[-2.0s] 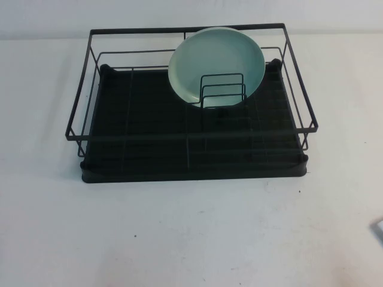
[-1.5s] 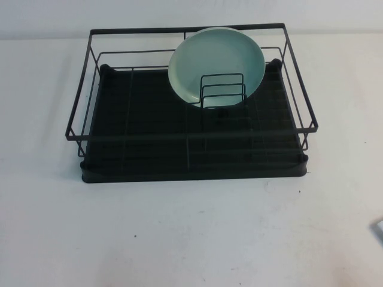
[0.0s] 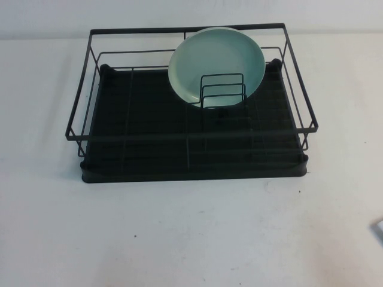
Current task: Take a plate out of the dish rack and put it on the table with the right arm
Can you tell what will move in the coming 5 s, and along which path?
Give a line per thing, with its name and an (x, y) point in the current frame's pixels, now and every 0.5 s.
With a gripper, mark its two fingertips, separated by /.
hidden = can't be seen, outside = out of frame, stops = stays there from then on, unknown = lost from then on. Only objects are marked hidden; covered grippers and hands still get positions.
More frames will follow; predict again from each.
robot's right gripper: outside outside outside (314, 37)/(314, 37) (273, 3)/(273, 3) (246, 27)/(255, 25) (239, 36)/(253, 30) (234, 38)/(245, 25) (236, 43)/(245, 31) (237, 43)/(246, 30) (237, 44)/(246, 33)

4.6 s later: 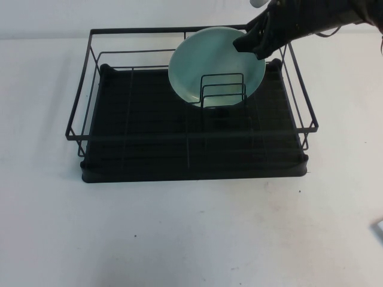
mint green plate: (217, 67) (216, 67) (216, 67) (214, 62) (211, 52) (215, 26) (249, 12) (276, 21) (277, 119) (254, 190) (221, 222)
robot's right gripper: (237, 47)/(246, 34) (238, 43)/(245, 34) (238, 48)/(244, 40) (239, 44)/(244, 38) (243, 32)/(244, 29) outside outside outside (339, 134)/(342, 133) (315, 195)/(318, 195) (270, 226)/(272, 226)

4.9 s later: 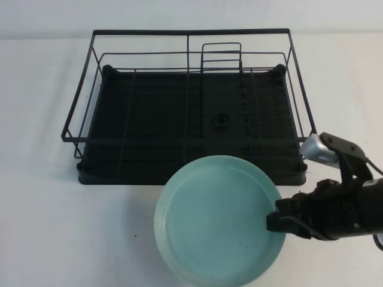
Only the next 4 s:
mint green plate: (220, 222) (222, 222) (224, 223) (220, 225) (215, 227) (212, 228) stops
robot's right gripper: (271, 223)/(273, 223) (268, 231)/(271, 231) (270, 229)/(272, 230) (261, 223)/(281, 229) (275, 187)/(283, 187) (360, 228)/(360, 227) outside outside outside

